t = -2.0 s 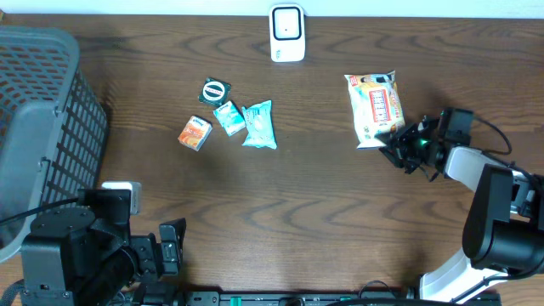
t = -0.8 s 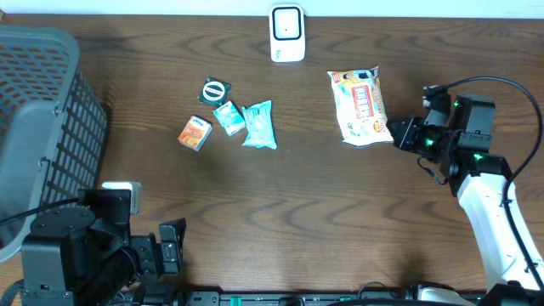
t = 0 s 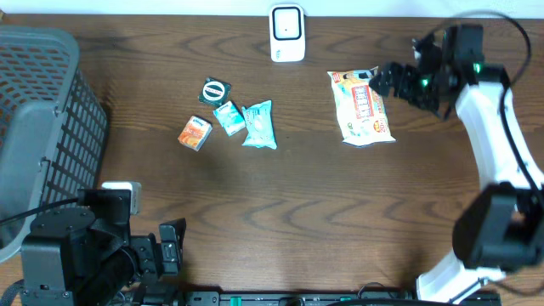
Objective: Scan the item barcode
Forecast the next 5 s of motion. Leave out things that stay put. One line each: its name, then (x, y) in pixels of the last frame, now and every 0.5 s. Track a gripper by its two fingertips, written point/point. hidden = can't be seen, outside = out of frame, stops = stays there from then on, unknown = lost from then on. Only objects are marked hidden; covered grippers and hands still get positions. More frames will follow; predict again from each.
white and orange snack bag: (360, 107) (360, 107) (360, 107) (352, 106) (367, 96) (388, 88) (375, 97) (362, 106) (344, 120) (337, 125) (337, 125)
right gripper: (370, 82)/(377, 91) (362, 77)/(360, 94) (360, 93)/(364, 98) (355, 107)/(359, 108) (369, 92)/(372, 99) (377, 76)/(381, 90) (331, 104)/(347, 124) (295, 122)/(319, 146) (305, 102)/(314, 124) (326, 102)/(333, 115) (339, 113)/(351, 118)

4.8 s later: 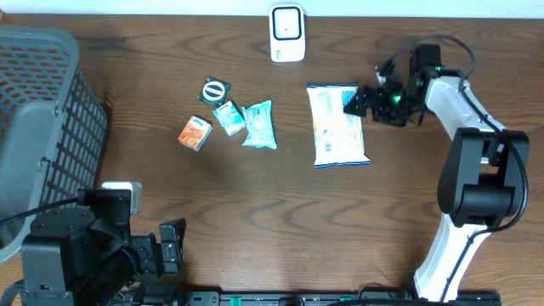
white and orange snack bag: (337, 125) (337, 125) (335, 122) (333, 119) (328, 92) (322, 49) (311, 54) (306, 58) (316, 81) (346, 105) (358, 116)
right gripper: (343, 110)/(354, 114) (333, 118)/(347, 124) (335, 115)/(346, 120) (337, 112)/(345, 116) (336, 84)/(341, 89) (333, 41)/(337, 46) (322, 48)/(326, 53) (317, 52)/(320, 57) (322, 77)/(325, 84) (339, 118)/(344, 132) (335, 141)/(349, 160)

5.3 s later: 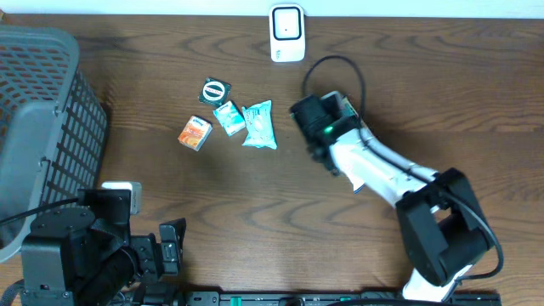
white and orange snack bag: (350, 140) (352, 141) (350, 143) (343, 142) (335, 140) (346, 148) (354, 154) (355, 154) (355, 153) (345, 140) (325, 94)
right gripper: (316, 155)/(335, 173) (302, 166)/(320, 183) (304, 159)/(324, 176) (312, 139)/(323, 155) (320, 119)/(323, 134) (347, 124)/(357, 137) (373, 124)/(392, 136) (350, 129)/(352, 139) (348, 135)/(345, 152) (342, 134)/(340, 142) (324, 90)/(321, 100)

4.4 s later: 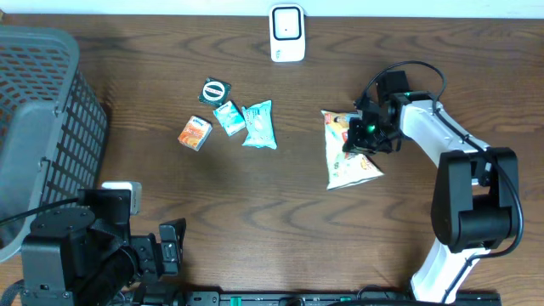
white and orange snack bag: (349, 150) (329, 103) (308, 56) (292, 17) (353, 23) (466, 70) (506, 115) stops
right gripper: (346, 143)/(343, 150) (328, 99)/(325, 109) (310, 55)/(306, 67) (297, 19)/(292, 32) (356, 22)/(351, 35) (463, 54)/(459, 62) (483, 75)/(491, 90) (410, 83)/(429, 101) (311, 112)/(324, 119) (264, 115)/(274, 127) (252, 114)/(256, 129)

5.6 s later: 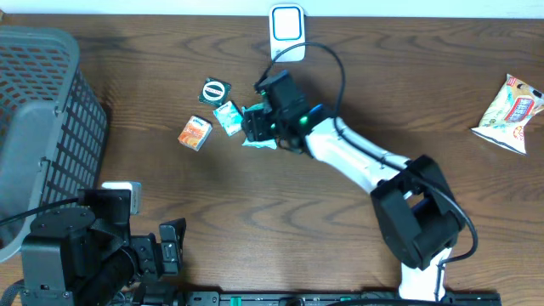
light teal wipes pouch: (258, 125) hidden hidden (263, 139) (270, 136) hidden hidden hidden (297, 159) (304, 157) (309, 156)
right gripper: (244, 120)/(249, 139) (251, 127)/(259, 148) (257, 135)/(268, 157) (256, 141)/(269, 162) (256, 150)/(269, 166) (261, 152)/(273, 165) (270, 153)/(281, 163) (281, 156)/(291, 164) (291, 160)/(302, 165) (312, 152)/(322, 161) (309, 139)/(326, 150)

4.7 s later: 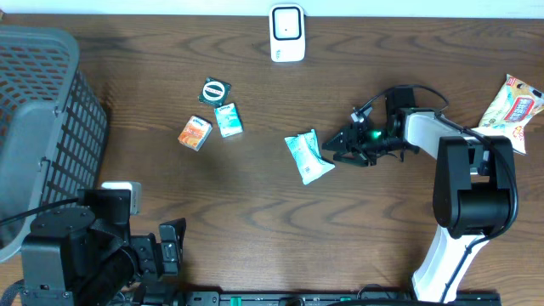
light teal wipes pouch: (309, 156) (308, 157) (305, 160) (306, 155) (316, 149) (324, 146) (326, 148) (326, 148) (324, 141) (322, 130) (317, 101)
right gripper: (322, 146)/(333, 158) (303, 139)/(320, 149) (300, 146)/(307, 151) (308, 143)/(313, 146) (321, 139)/(326, 142) (330, 137)/(335, 142) (330, 133)/(341, 140) (324, 137)/(342, 144) (318, 139)/(333, 145) (317, 133)/(324, 136) (310, 108)/(314, 112)

